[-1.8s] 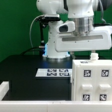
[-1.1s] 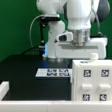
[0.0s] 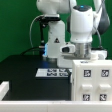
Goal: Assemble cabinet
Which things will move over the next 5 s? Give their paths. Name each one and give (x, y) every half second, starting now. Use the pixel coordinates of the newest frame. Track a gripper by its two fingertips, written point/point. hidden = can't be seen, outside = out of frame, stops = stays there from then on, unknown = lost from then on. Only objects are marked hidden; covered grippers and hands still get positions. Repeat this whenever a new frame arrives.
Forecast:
white cabinet top block: (78, 76) hidden (83, 62) (86, 55) (90, 46) (92, 41) (94, 41) (96, 42) (98, 43) (98, 49) (97, 52)
gripper: (71, 77)/(90, 78) (76, 73)/(89, 74) (76, 64)/(90, 64) (79, 55)/(94, 54) (82, 52)/(97, 52) (83, 42)/(100, 41) (86, 39)/(104, 38) (87, 39)/(105, 38) (88, 44)/(107, 44) (88, 51)/(107, 51) (87, 54)/(106, 54)

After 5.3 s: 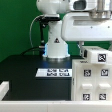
white cabinet top block: (97, 55) (97, 55) (96, 55) (96, 55) (97, 54) (96, 55) (95, 55) (96, 55) (95, 55) (94, 56) (94, 56)
gripper: (87, 57)/(106, 56) (87, 57)/(106, 56) (82, 53)/(109, 52) (85, 54)/(106, 53) (86, 54)/(105, 54) (88, 53)/(107, 55) (88, 53)/(105, 55) (94, 53)/(103, 56) (98, 53)/(97, 56) (101, 53)/(99, 57) (98, 47)/(108, 49)

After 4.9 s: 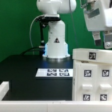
white cabinet top block: (94, 56) (94, 56) (94, 56) (94, 56) (94, 56) (94, 56) (97, 56) (98, 57) (97, 57) (95, 57) (95, 57)
gripper: (99, 46)/(107, 48) (91, 46)/outside (91, 46)/outside (88, 45)/outside (89, 47)/(108, 45) (92, 55)/(103, 52) (90, 55)/(100, 53) (87, 55)/(105, 55) (86, 55)/(106, 55) (89, 55)/(106, 56) (92, 54)/(102, 57)

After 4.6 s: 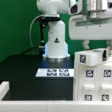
white cabinet top block: (95, 57) (96, 57) (96, 57) (95, 57) (95, 57) (95, 57) (95, 57) (95, 57) (95, 57) (97, 57) (98, 57)
gripper: (90, 55)/(105, 56) (93, 54)/(100, 57) (99, 54)/(98, 57) (98, 53)/(99, 56) (94, 47)/(109, 49) (89, 44)/outside (88, 45)/outside (91, 46)/outside (91, 55)/(109, 51) (90, 58)/(107, 56) (87, 57)/(106, 57)

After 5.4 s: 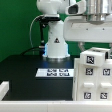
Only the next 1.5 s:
gripper: (87, 57)/(106, 58) (87, 56)/(101, 59) (93, 56)/(97, 60) (96, 52)/(103, 56)

